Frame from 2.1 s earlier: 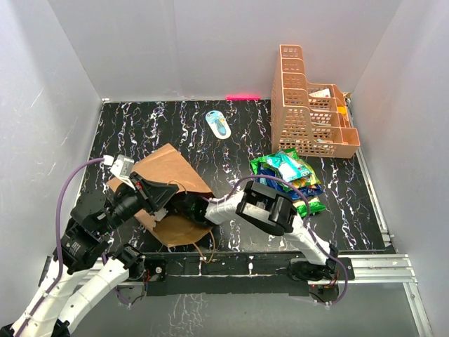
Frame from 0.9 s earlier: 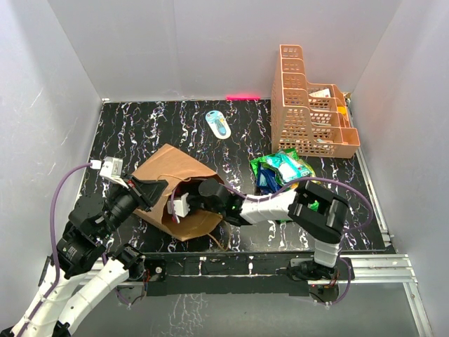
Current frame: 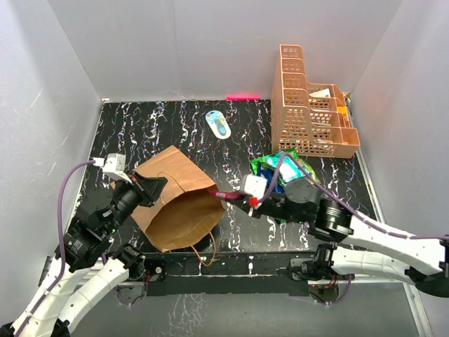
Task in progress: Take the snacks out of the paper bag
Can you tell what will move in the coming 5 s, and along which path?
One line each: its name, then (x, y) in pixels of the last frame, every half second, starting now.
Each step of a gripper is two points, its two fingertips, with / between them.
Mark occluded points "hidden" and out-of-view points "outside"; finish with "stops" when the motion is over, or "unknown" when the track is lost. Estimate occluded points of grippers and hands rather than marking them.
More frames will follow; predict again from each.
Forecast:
pink snack packet: (226, 194) hidden (292, 159) (290, 167) (289, 167) hidden hidden (293, 173) stops
robot's left gripper: (166, 178)/(166, 178) (167, 178)/(167, 178) (166, 179)/(166, 179) (166, 179)/(166, 179) (166, 179)/(166, 179) (166, 179)/(166, 179) (167, 179)/(167, 179) (166, 187)/(166, 187) (170, 194)/(170, 194) (175, 195)/(175, 195) (192, 187)/(192, 187)
robot's right gripper: (226, 197)/(226, 195) (272, 161)/(273, 160) (290, 157)/(291, 156) (288, 165)/(289, 164) (282, 175)/(288, 170) (274, 178)/(287, 169) (261, 180)/(278, 166) (205, 238)/(202, 216) (174, 223)/(169, 209) (155, 211)/(152, 197) (162, 201)/(162, 186)

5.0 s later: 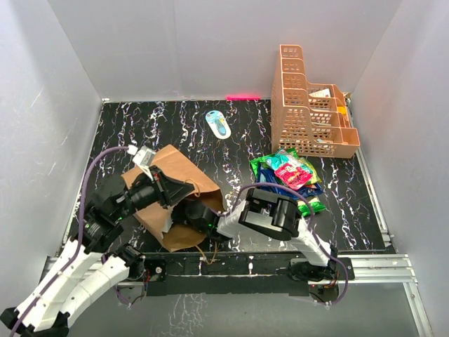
brown paper bag: (174, 199) (179, 199) (168, 204) (171, 196) (184, 187) (190, 189) (185, 197) (182, 197) (181, 197) (174, 189) (173, 186)
robot's left gripper: (194, 186)/(194, 186) (192, 195)/(192, 195) (182, 203)/(182, 203) (183, 201)/(183, 201) (213, 168)/(213, 168) (225, 178)/(225, 178) (194, 197)/(194, 197) (194, 196)/(194, 196) (195, 198)/(195, 198) (197, 200)/(197, 200) (190, 196)/(190, 196)
robot's right gripper: (164, 200)/(164, 185) (194, 210)/(194, 194) (168, 222)/(166, 205) (159, 216)/(157, 200) (192, 197)/(195, 182) (192, 213)/(195, 196) (187, 219)/(187, 202) (178, 213)/(177, 200) (169, 204)/(168, 190) (156, 183)/(158, 169) (164, 173)/(165, 171)

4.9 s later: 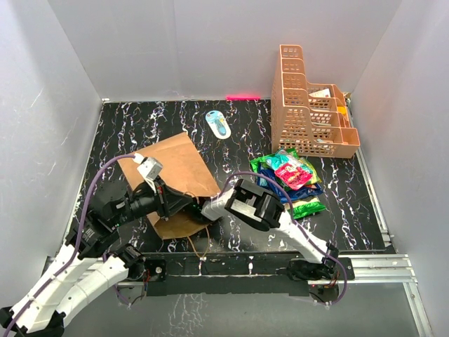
brown paper bag: (171, 185) (181, 190) (185, 189) (174, 189) (176, 193) (175, 195) (175, 195) (174, 196) (175, 193) (181, 186) (200, 186)
small blue candy packet: hidden hidden hidden hidden hidden hidden hidden hidden (193, 202) (225, 171) (257, 128)
robot's left gripper: (192, 198)/(192, 198) (179, 190)/(179, 190) (182, 190)/(182, 190) (192, 194)/(192, 194) (196, 197)/(196, 197) (194, 201)/(194, 201) (179, 194)/(179, 194) (174, 182)/(174, 182) (171, 173)/(171, 173) (178, 159)/(178, 159) (188, 146)/(188, 146)
robot's right gripper: (160, 170)/(161, 167) (181, 184)/(181, 183) (181, 196)/(181, 191) (170, 188)/(170, 176) (167, 182)/(166, 169) (160, 165)/(160, 160) (173, 173)/(173, 170) (179, 190)/(180, 188) (195, 202)/(195, 198) (229, 170)/(231, 167) (265, 131)/(268, 131)

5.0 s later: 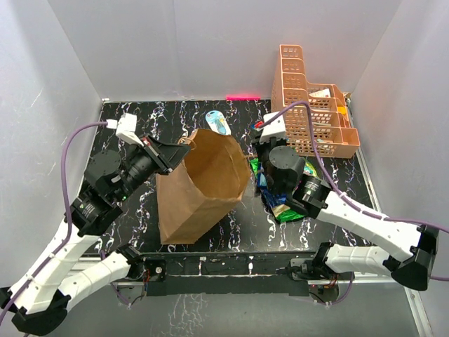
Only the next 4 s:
brown paper bag: (200, 186) (186, 188) (176, 190) stops
small blue candy packet: (257, 128) (268, 126) hidden hidden (295, 173) stops
robot's left gripper: (189, 146)/(189, 146) (160, 169)/(160, 169) (156, 179)/(161, 177) (139, 178)/(157, 175) (119, 177)/(139, 171) (95, 171)/(117, 164) (90, 170)/(113, 164) (91, 169)/(116, 163) (85, 149)/(114, 145)
robot's right gripper: (264, 131)/(268, 131) (272, 135)/(275, 135) (282, 154)/(285, 154) (291, 162)/(294, 162) (286, 167)/(291, 167) (283, 170)/(290, 169) (279, 170)/(295, 169) (278, 168)/(299, 166) (292, 124)/(320, 124)

